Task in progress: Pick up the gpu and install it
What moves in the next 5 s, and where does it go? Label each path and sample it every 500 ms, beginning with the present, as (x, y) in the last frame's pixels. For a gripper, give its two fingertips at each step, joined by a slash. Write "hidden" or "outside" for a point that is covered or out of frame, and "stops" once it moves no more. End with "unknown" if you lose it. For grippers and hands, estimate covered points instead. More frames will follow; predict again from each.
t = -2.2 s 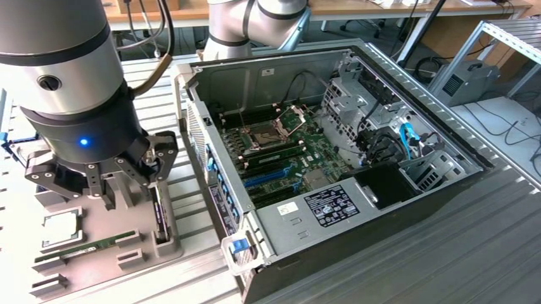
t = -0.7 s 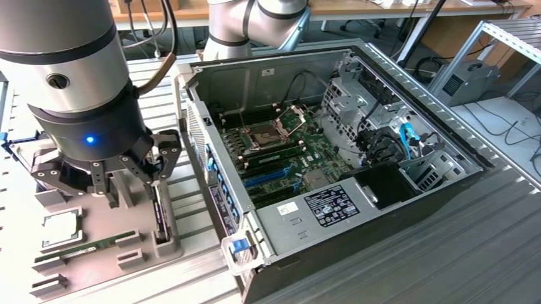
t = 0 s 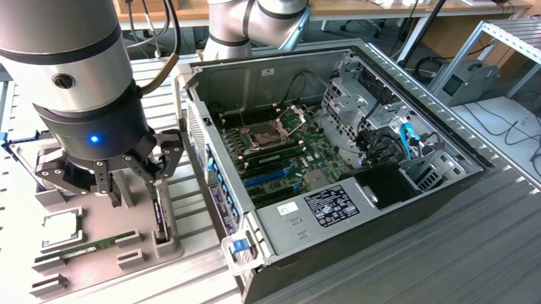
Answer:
gripper: (154, 194)/(122, 201) (156, 193)/(124, 201) (157, 193)/(125, 200) (158, 193)/(127, 200) (160, 192)/(128, 200) (161, 192)/(130, 199) (162, 192)/(131, 199) (163, 192)/(132, 199) (164, 192)/(133, 199) stops

